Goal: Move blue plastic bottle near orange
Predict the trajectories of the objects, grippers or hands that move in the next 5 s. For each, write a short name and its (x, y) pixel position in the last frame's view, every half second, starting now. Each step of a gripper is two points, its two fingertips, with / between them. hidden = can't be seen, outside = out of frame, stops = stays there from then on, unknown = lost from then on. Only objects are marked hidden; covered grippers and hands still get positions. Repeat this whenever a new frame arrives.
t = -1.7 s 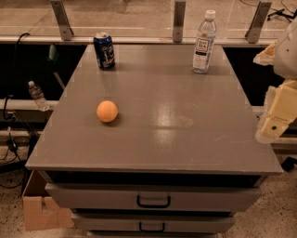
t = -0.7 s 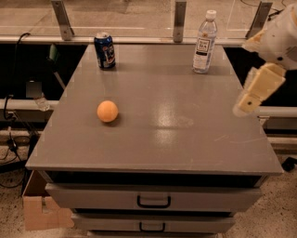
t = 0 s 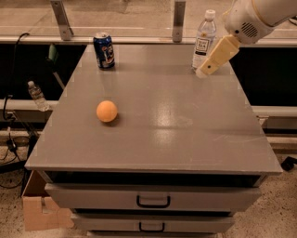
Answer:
clear plastic bottle with white cap and tea label: (204, 43) (204, 43) (204, 43) (204, 43) (204, 43) (204, 43) (204, 43) (203, 43) (204, 38) (205, 34) (199, 34)
robot gripper: (200, 74)/(222, 18) (200, 73)/(225, 19) (202, 69)/(227, 23) (205, 65)/(229, 28) (202, 62)/(224, 30) (195, 58)/(213, 30) (189, 54)/(205, 30) (187, 50)/(198, 34) (190, 43)/(198, 31) (191, 38)/(199, 26) (186, 38)/(194, 25)

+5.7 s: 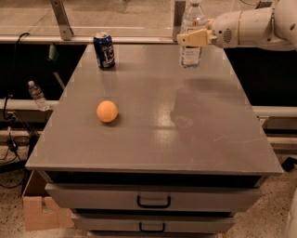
clear plastic bottle with white cap and tea label: (192, 34) (178, 50) (162, 72) (141, 84) (130, 88) (127, 89) (128, 89) stops
robot gripper: (179, 39)/(187, 25) (165, 58)/(173, 41) (148, 80)/(157, 62) (128, 93)/(137, 75) (118, 99)/(128, 80) (115, 99)/(124, 81) (116, 99)/(125, 81) (118, 101)/(126, 81) (124, 108)/(126, 76) (135, 113)/(131, 67) (155, 94)/(154, 44)

